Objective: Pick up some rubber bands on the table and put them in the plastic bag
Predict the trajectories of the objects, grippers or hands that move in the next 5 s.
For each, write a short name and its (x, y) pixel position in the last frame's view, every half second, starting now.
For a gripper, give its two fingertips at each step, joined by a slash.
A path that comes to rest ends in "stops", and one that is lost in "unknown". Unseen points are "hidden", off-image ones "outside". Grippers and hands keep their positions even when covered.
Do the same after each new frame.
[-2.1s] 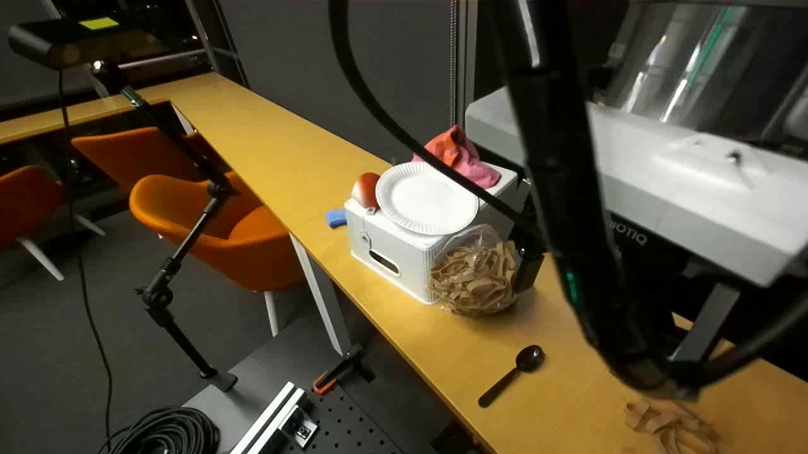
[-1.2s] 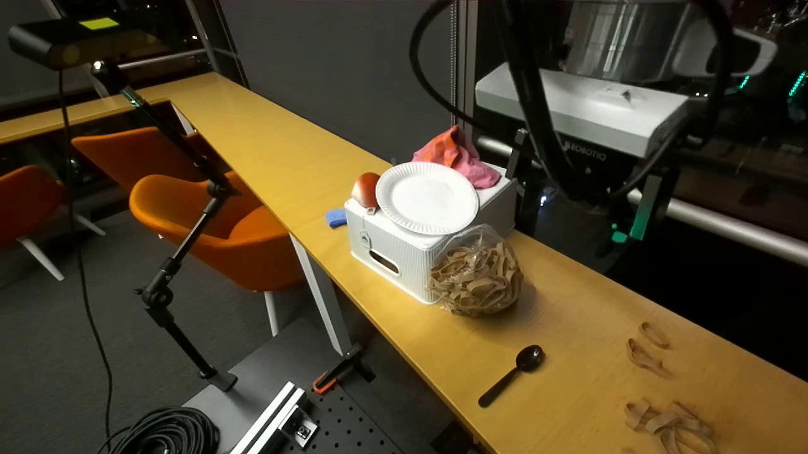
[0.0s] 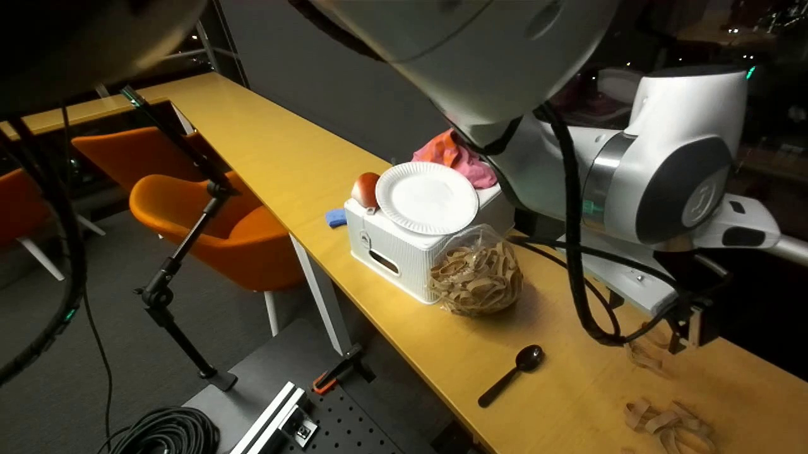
bundle of tan rubber bands: (654, 416) (654, 416) (654, 416) hidden (654, 416) (654, 416) hidden hidden hidden hidden (543, 252)
gripper: (676, 350)/(619, 309) (646, 354)/(597, 316) (639, 398)/(594, 354) (657, 448)/(610, 395) (675, 446)/(624, 395) (673, 433)/(622, 386) (673, 441)/(626, 397) (667, 443)/(648, 424) (618, 400)/(613, 395) (615, 306)/(609, 301) (515, 237)/(511, 234)

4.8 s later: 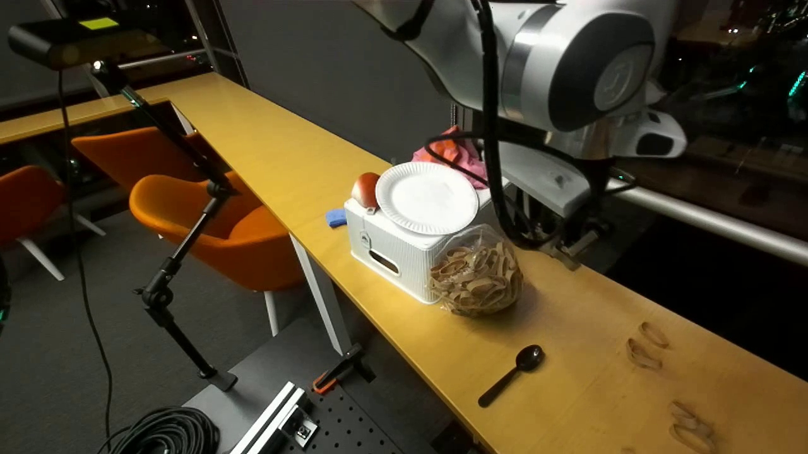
bundle of tan rubber bands: (561, 255) (518, 247) (475, 239) (461, 244) (465, 258) (468, 272) (468, 269) (457, 261) (462, 268) (476, 265) (473, 261)
gripper: (559, 259)/(554, 255) (475, 228)/(471, 225) (465, 243)/(461, 240) (458, 250)/(455, 246) (465, 263)/(461, 260) (460, 276)/(456, 273) (477, 283)/(473, 279) (454, 264)/(450, 261) (462, 275)/(458, 272) (491, 273)/(487, 269) (480, 267)/(477, 264)

